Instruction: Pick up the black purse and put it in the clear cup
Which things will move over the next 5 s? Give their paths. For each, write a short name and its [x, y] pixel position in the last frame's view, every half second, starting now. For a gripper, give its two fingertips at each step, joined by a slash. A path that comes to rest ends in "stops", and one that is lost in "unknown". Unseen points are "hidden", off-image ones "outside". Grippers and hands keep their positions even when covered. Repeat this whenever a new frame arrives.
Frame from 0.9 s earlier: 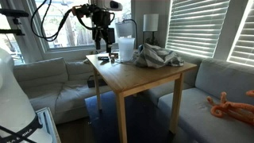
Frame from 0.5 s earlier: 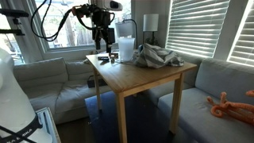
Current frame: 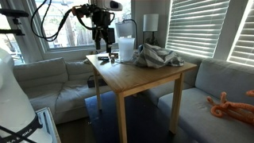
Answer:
gripper: [109, 53]/[99, 50] [109, 53]/[99, 50] [116, 46]/[106, 44] [136, 19]/[121, 21] [150, 20]/[134, 22] [154, 27]/[138, 28] [150, 32]/[135, 31] [148, 39]/[134, 37] [148, 44]/[135, 41] [145, 49]/[139, 47] [143, 50]/[139, 50]

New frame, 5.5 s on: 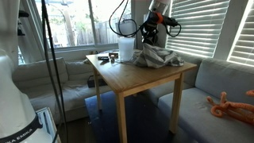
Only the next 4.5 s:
black purse: [148, 42] [144, 28] [134, 23] [128, 28] [125, 34] [125, 39] [125, 55] [126, 61] stops
clear plastic cup: [126, 49] [126, 49] [126, 49] [126, 49] [126, 50] [125, 50] [125, 55] [125, 58] stops
gripper: [144, 43]/[143, 43] [139, 28]/[139, 28] [127, 21]/[126, 21] [120, 27]/[119, 27] [119, 32]/[118, 32] [121, 33]/[115, 31] [124, 27]/[111, 23] [128, 21]/[113, 18] [135, 18]/[119, 16] [136, 17]/[119, 14]

